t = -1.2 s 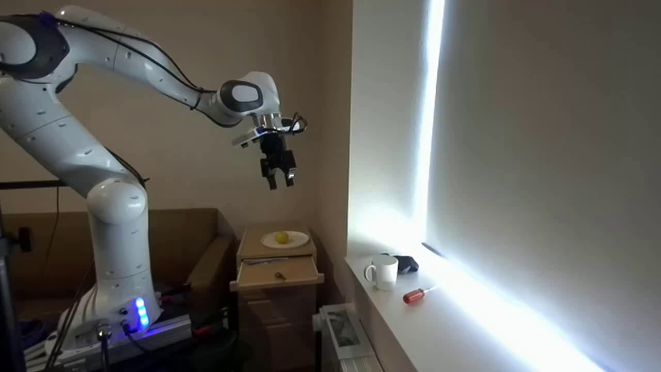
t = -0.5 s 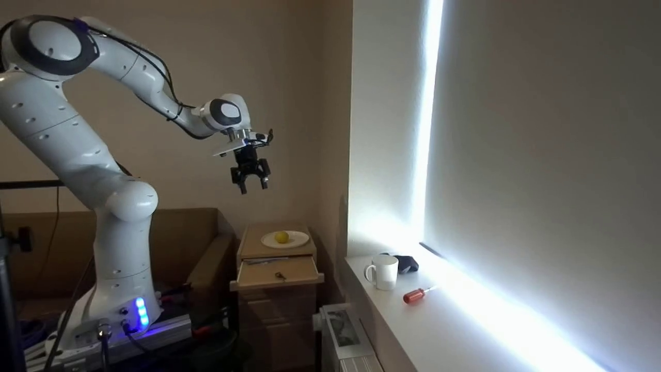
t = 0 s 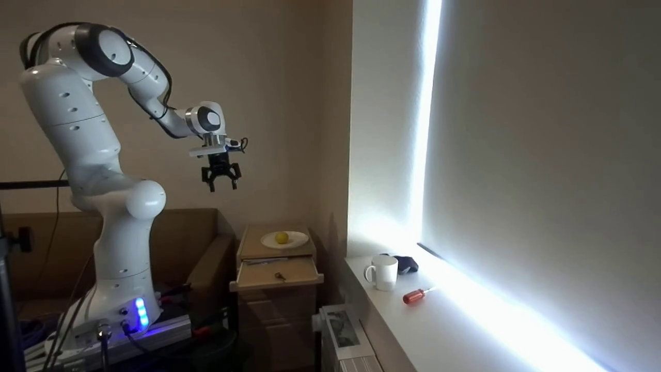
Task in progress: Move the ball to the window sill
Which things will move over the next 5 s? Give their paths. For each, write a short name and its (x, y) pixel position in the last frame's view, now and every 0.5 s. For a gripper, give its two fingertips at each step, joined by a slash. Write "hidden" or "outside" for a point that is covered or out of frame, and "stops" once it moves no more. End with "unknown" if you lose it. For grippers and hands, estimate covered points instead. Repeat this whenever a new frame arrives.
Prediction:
gripper: (235, 189)/(215, 192) (240, 207)/(222, 206) (247, 211)/(234, 206) (257, 214)/(245, 211) (264, 224)/(258, 219) (267, 222)/(262, 215) (274, 229)/(276, 221) (278, 233)/(283, 226) (278, 241)/(284, 234) stops

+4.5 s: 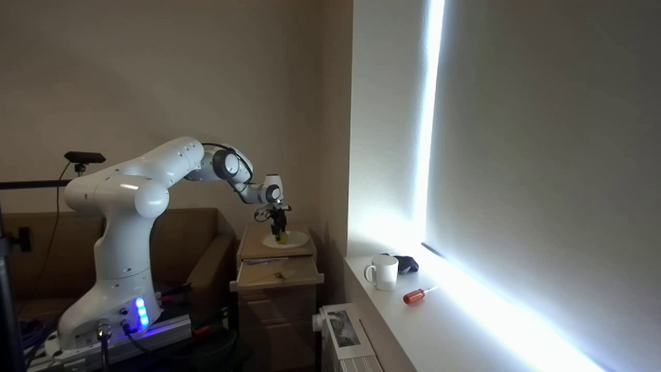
yellow ball: (282, 238) (284, 230) (287, 224) (298, 219) (309, 219) (318, 232) (330, 246) (337, 241) (347, 244) (363, 250) (370, 257)
gripper: (279, 241)/(284, 235) (280, 240)/(285, 235) (287, 227)/(289, 221) (296, 217)/(297, 214) (307, 219)/(310, 217) (313, 233)/(320, 230) (322, 251)/(334, 245) (330, 243)/(342, 238) (335, 249)/(348, 244) (359, 249)/(374, 246) (363, 261)/(378, 259)

